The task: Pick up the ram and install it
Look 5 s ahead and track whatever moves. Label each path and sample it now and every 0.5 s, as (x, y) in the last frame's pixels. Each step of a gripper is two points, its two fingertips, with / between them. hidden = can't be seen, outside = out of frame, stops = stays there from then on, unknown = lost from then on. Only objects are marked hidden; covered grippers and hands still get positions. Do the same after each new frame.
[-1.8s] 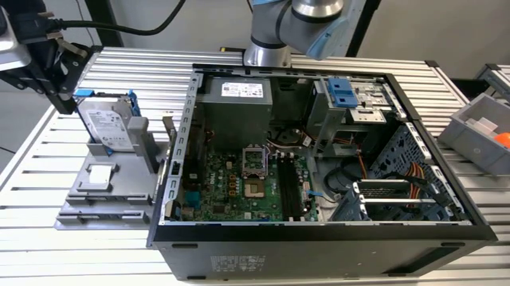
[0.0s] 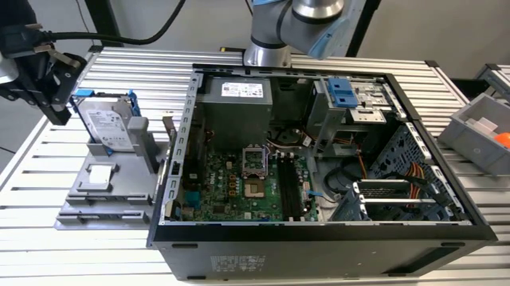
gripper: (64, 118)/(64, 118) (59, 126)/(59, 126) (55, 133)/(55, 133) (52, 138)/(52, 138) stops

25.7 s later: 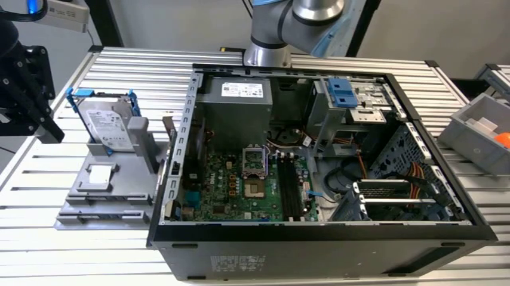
gripper: (54, 138)/(54, 138) (54, 138)/(54, 138) (54, 138)/(54, 138) (54, 138)/(54, 138) (54, 138)/(54, 138) (59, 114)/(39, 155) (60, 105)/(34, 161) (60, 105)/(34, 161) (59, 105)/(33, 161) (55, 106)/(28, 162) (57, 109)/(30, 164)

